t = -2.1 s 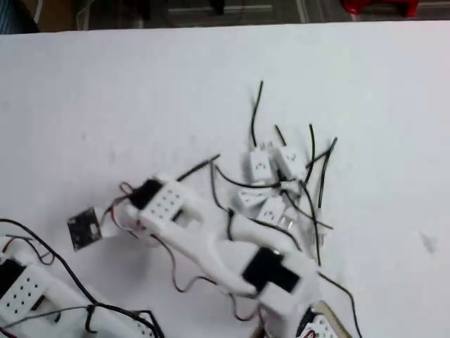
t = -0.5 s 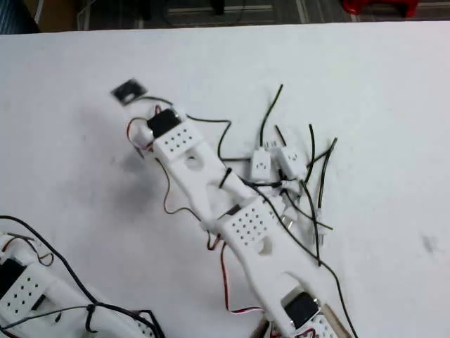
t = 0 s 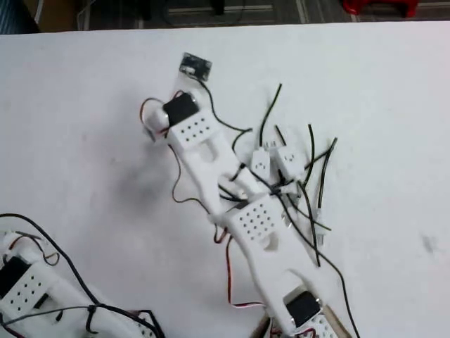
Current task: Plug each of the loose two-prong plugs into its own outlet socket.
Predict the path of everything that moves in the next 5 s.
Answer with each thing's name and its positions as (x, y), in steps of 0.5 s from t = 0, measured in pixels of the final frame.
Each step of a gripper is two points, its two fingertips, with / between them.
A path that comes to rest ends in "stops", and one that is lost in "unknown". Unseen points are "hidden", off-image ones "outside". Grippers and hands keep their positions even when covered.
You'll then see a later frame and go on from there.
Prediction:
white outlet socket with straight black cord: (160, 144) (155, 162) (155, 162) (155, 162) (155, 162) (155, 162) (155, 162) (155, 162) (155, 162) (152, 163) (149, 165)
white two-prong plug with black cord: hidden hidden hidden (67, 191) (100, 167) (141, 136) (168, 121) (181, 135) (188, 120) (186, 123) (179, 127)
left gripper: outside outside (18, 236)/(27, 243) (67, 195)/(70, 207) (107, 166)/(113, 172) (141, 143)/(152, 140) (162, 130)/(175, 127) (172, 134)/(183, 141) (181, 125)/(192, 130) (179, 127)/(191, 134) (172, 131)/(183, 139)
right gripper: (152, 149)/(164, 132) (144, 160)/(164, 156) (175, 123)/(197, 115) (251, 108)/(270, 104) (282, 132)/(297, 130) (300, 164)/(310, 165) (306, 178)/(314, 180) stops

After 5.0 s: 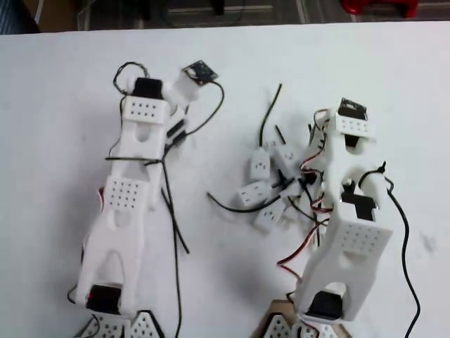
white two-prong plug with black cord: (179, 127) (180, 127) (186, 107) (159, 63) (139, 22) (63, 41) (23, 123) (27, 169) (55, 156) (70, 153) (80, 156)
white outlet socket with black cord: (290, 162) (290, 162) (290, 162) (290, 162) (289, 161) (277, 152) hidden hidden hidden hidden hidden
left gripper: (172, 131)/(183, 139) (172, 129)/(182, 135) (179, 108)/(191, 115) (153, 69)/(168, 71) (133, 29)/(153, 32) (58, 49)/(84, 46) (13, 115)/(27, 117) (9, 152)/(26, 158) (45, 152)/(64, 148) (64, 151)/(82, 148) (77, 153)/(93, 154)
right gripper: (306, 178)/(314, 180) (306, 178)/(314, 180) (306, 178)/(314, 180) (306, 178)/(314, 180) (305, 178)/(313, 180) (290, 165)/(301, 167) (231, 116)/(249, 109) (188, 150)/(201, 138) (165, 163)/(176, 153) (149, 144)/(161, 135) (134, 120)/(147, 112)

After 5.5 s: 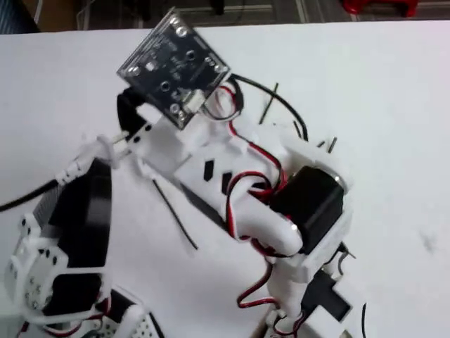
white two-prong plug with black cord: (90, 158) (93, 157) (93, 157) (103, 149) (116, 137) (118, 136) (112, 141) (119, 128) (127, 124) (133, 122) (139, 122)
left gripper: (90, 155)/(103, 160) (94, 152)/(107, 158) (95, 151)/(110, 157) (103, 144)/(120, 149) (113, 135)/(131, 138) (119, 136)/(137, 135) (122, 143)/(138, 138) (118, 140)/(134, 134) (122, 135)/(137, 132) (128, 132)/(142, 131) (133, 132)/(146, 133)
right gripper: (119, 96)/(132, 88) (143, 132)/(154, 123) (129, 125)/(141, 115) (164, 102)/(178, 94) (213, 78)/(231, 72) (251, 102)/(270, 97) (283, 156)/(300, 154) (279, 188)/(296, 187) (280, 196)/(297, 194) stops

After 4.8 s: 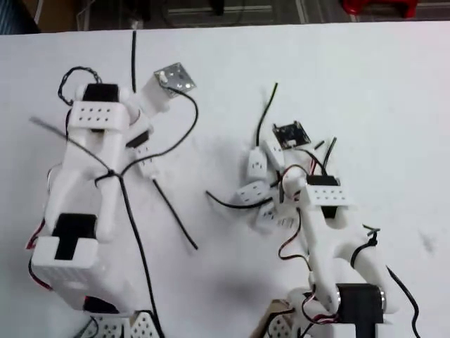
white outlet socket with straight black cord: (148, 165) (148, 165) (148, 165) (149, 165) (152, 171) (161, 185) (178, 209) (159, 213) (140, 217) (133, 219) (133, 219)
white two-prong plug with black cord: (137, 120) (140, 125) (141, 129) (141, 131) (147, 135) (166, 146) (205, 176) (197, 185) (189, 194) (186, 198) (185, 197)
left gripper: (131, 130)/(145, 130) (134, 135)/(147, 137) (135, 139)/(148, 141) (136, 140)/(148, 143) (141, 144)/(154, 147) (158, 154)/(170, 159) (192, 176)/(202, 185) (174, 178)/(190, 189) (156, 180)/(177, 193) (126, 188)/(150, 200) (88, 201)/(113, 210)
right gripper: (281, 199)/(297, 197) (281, 199)/(297, 197) (281, 199)/(297, 197) (281, 199)/(297, 197) (281, 199)/(297, 197) (281, 199)/(298, 197) (283, 199)/(300, 197) (283, 199)/(300, 197) (283, 199)/(300, 197) (260, 197)/(277, 194) (221, 194)/(241, 188)

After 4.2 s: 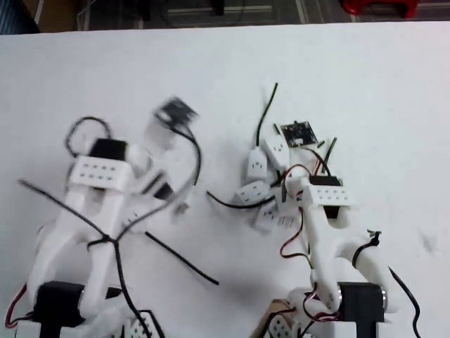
white two-prong plug with black cord: (186, 198) (186, 198) (185, 197) (184, 195) (183, 189) (178, 193) (176, 198) (172, 197) (165, 193) stops
left gripper: (149, 180)/(172, 194) (111, 193)/(135, 204) (73, 206)/(98, 213) (51, 214)/(77, 219) (51, 214)/(78, 220) (51, 214)/(78, 220) (51, 214)/(78, 220) (51, 214)/(78, 220) (51, 214)/(78, 220) (50, 214)/(76, 219) (42, 216)/(65, 218)
right gripper: (283, 199)/(300, 197) (244, 196)/(263, 191) (206, 193)/(226, 185) (180, 196)/(200, 186) (173, 206)/(189, 196) (171, 229)/(186, 217) (173, 241)/(187, 229) (174, 235)/(188, 223) (164, 214)/(180, 203) (144, 205)/(162, 193) (119, 222)/(130, 204)

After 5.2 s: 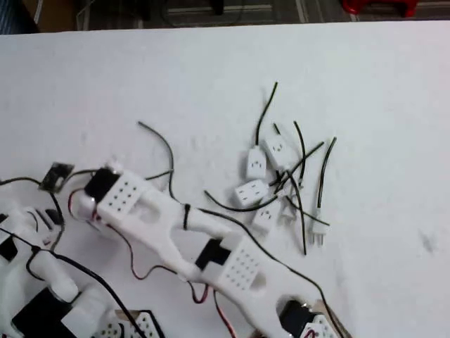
white outlet socket with straight black cord: (123, 220) (116, 210) (195, 147) (215, 155) stops
left gripper: (39, 216)/(61, 218) (27, 221)/(50, 222) (27, 221)/(50, 222) (41, 216)/(64, 216) (87, 200)/(117, 200) (140, 192)/(172, 198) (158, 192)/(182, 201) (155, 195)/(172, 204) (153, 196)/(168, 202) (153, 193)/(168, 196) (161, 185)/(176, 188)
right gripper: (109, 228)/(117, 208) (108, 218)/(117, 199) (184, 149)/(205, 146) (204, 155)/(225, 157) (250, 143)/(268, 144) (285, 167)/(296, 168) (297, 180)/(306, 182) stops

